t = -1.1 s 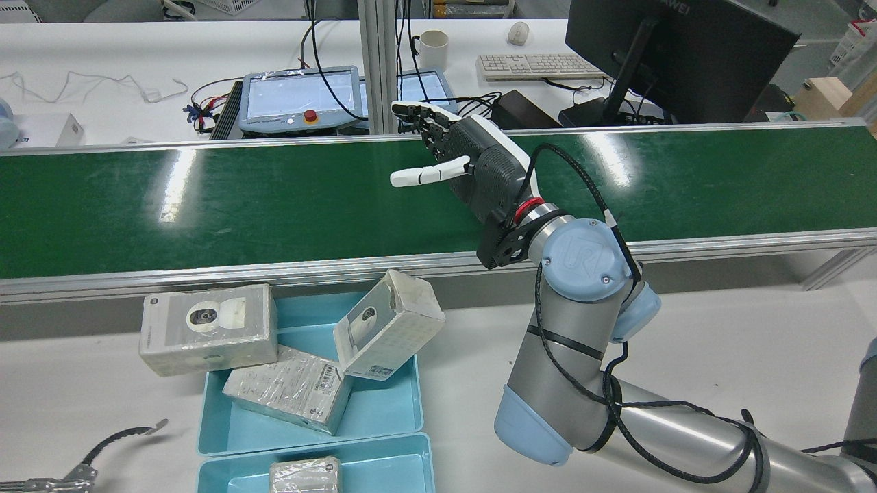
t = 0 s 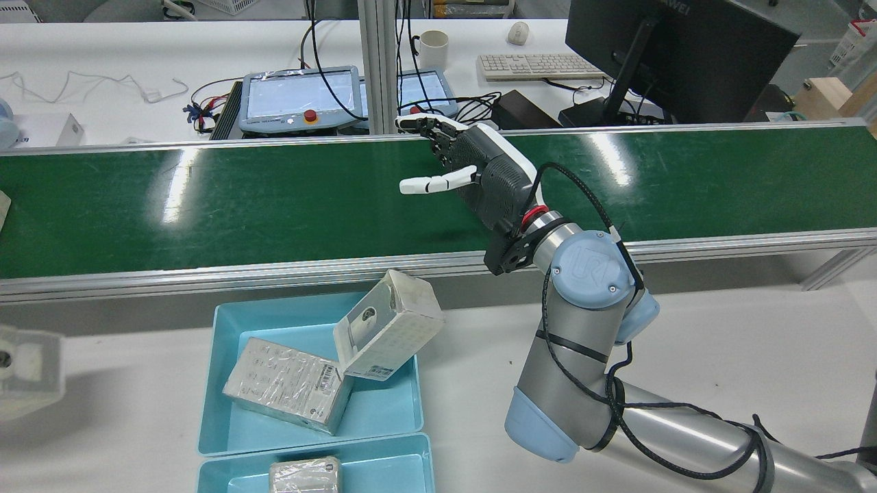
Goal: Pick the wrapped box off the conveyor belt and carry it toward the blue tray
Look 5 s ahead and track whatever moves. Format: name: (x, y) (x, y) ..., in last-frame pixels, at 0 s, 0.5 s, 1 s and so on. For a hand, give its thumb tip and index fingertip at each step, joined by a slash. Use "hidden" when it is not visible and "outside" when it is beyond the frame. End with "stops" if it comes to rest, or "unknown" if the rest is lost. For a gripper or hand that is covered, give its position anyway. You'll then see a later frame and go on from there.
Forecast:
tall plastic-wrapped white box: (3, 208) (24, 191) (45, 182) (82, 180) (125, 179) (171, 177) (222, 175) (272, 173) (329, 170) (372, 170) (400, 171)
wrapped white box with barcode label: (389, 325) (389, 325) (257, 345) (33, 381) hidden hidden hidden hidden hidden hidden hidden
small wrapped grey box: (306, 479) (306, 479) (306, 479) (306, 479) (306, 479) (309, 479) (336, 484) (319, 487) (281, 486) hidden hidden
metal reacher tool with claw: hidden (192, 329) (192, 329) hidden (81, 461) (187, 475) (296, 487) (281, 487) (222, 488) hidden hidden
five-fingered robot hand: (401, 186)/(397, 122) (390, 164)/(389, 99) (386, 161)/(386, 94) (386, 175)/(383, 106) (384, 178)/(379, 110) (386, 182)/(382, 112) (389, 186)/(384, 116) (392, 187)/(387, 119) (392, 190)/(388, 123) (391, 195)/(392, 127) (393, 201)/(400, 131)

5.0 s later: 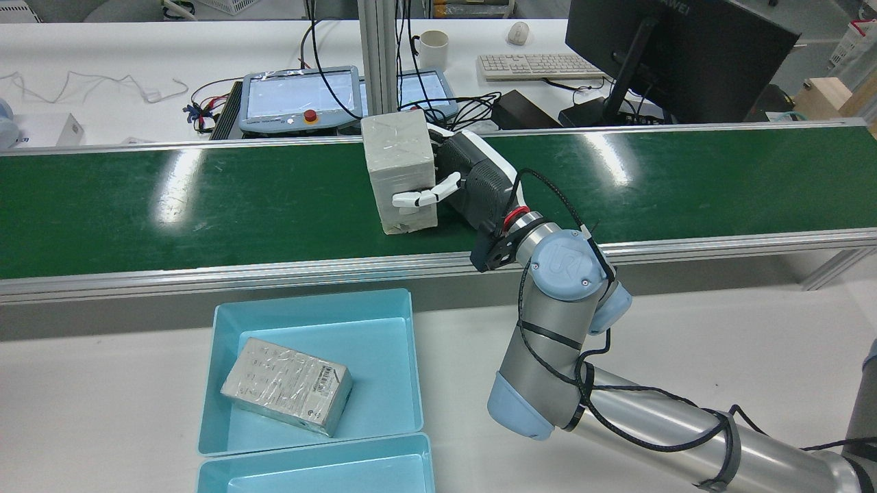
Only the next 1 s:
tall plastic-wrapped white box: (400, 171) (397, 163) (336, 260)
five-fingered robot hand: (393, 201)/(400, 131) (396, 203)/(400, 123) (349, 312)/(331, 203)

